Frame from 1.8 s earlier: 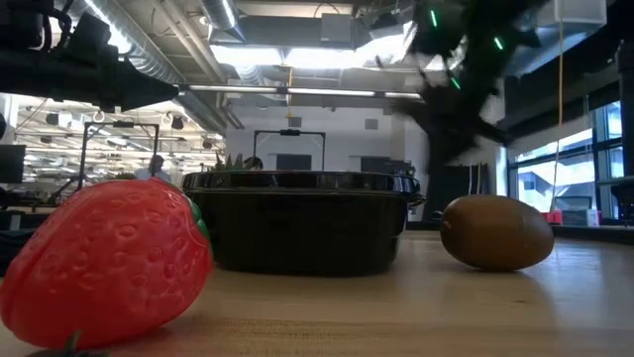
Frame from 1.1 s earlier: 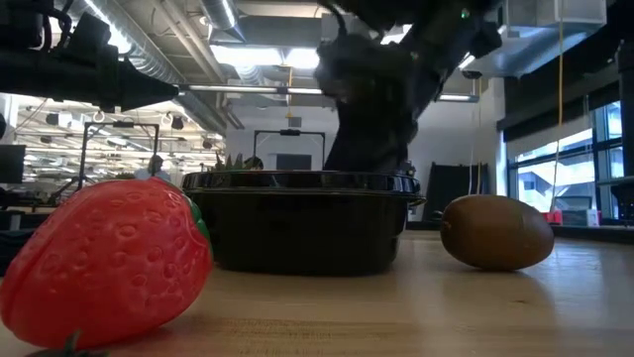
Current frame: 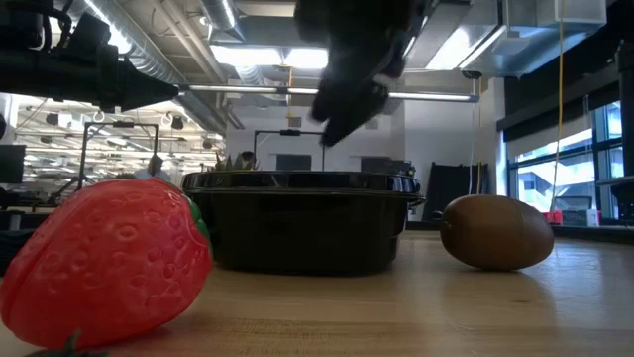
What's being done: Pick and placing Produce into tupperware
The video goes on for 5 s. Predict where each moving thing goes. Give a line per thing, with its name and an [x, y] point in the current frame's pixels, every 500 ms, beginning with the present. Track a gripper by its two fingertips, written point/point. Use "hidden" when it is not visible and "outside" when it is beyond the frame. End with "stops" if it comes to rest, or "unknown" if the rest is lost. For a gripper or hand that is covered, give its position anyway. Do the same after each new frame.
brown kiwi: [497, 232] [497, 232] [497, 232] [497, 232] [497, 232] [497, 232] [497, 232] [497, 232] [496, 232] [489, 232] [493, 208]
robot's right gripper: [316, 118]/[325, 145] [465, 93]/[431, 125] [470, 102]/[441, 123] [516, 100]/[471, 133] [515, 179]/[468, 185] [515, 204]/[468, 203] [541, 276]/[484, 261] [519, 272]/[466, 258] [523, 273]/[468, 259] [498, 269]/[463, 256] [497, 254]/[470, 244]

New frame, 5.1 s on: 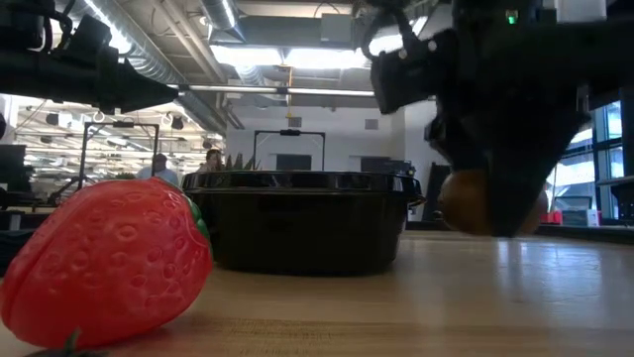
brown kiwi: [493, 202] [356, 148] [323, 160] [321, 166] hidden hidden hidden hidden hidden hidden hidden
robot's right gripper: [499, 235]/[472, 229] [342, 151]/[341, 153] [308, 187]/[312, 186] [303, 186]/[313, 188] [307, 182]/[313, 191] [381, 142]/[379, 162] outside/[619, 147] outside outside outside outside

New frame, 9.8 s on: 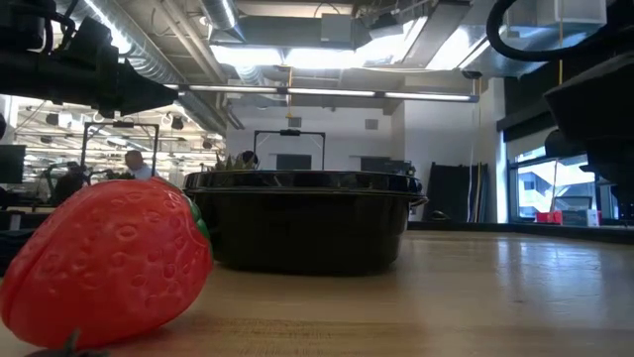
robot's right gripper: outside outside outside outside/[608, 245] [334, 115]/[336, 120] [296, 179]/[299, 179] [302, 191]/[306, 191] [338, 157]/[344, 170] [597, 126]/outside outside outside

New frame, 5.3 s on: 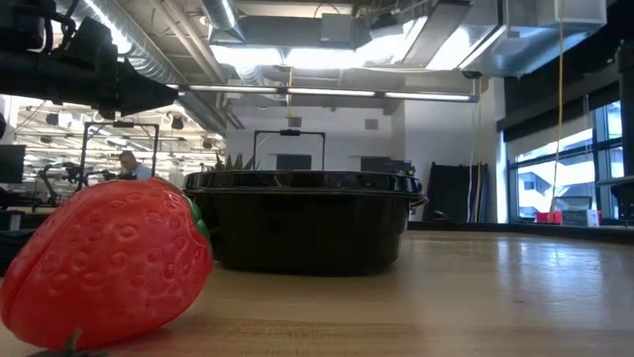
small red fruit: hidden hidden hidden hidden hidden [451, 135] [351, 142] hidden hidden hidden hidden
robot's right gripper: outside outside outside outside outside [479, 161]/[506, 177] [314, 129]/[330, 148] [283, 164]/[298, 178] [292, 169]/[310, 186] [284, 164]/[303, 183] [281, 145]/[311, 189]

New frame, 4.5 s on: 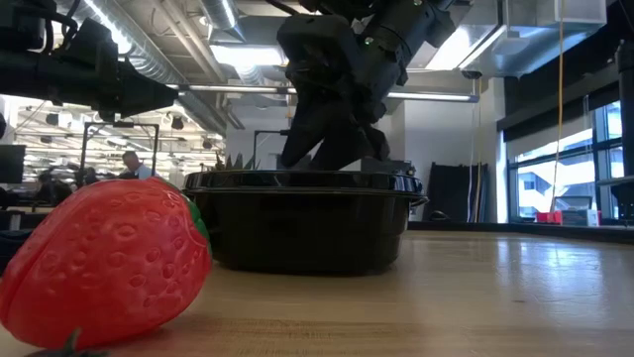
robot's right gripper: [284, 164]/[303, 183] [281, 145]/[311, 189] [462, 76]/[479, 114] outside outside outside outside outside outside outside outside

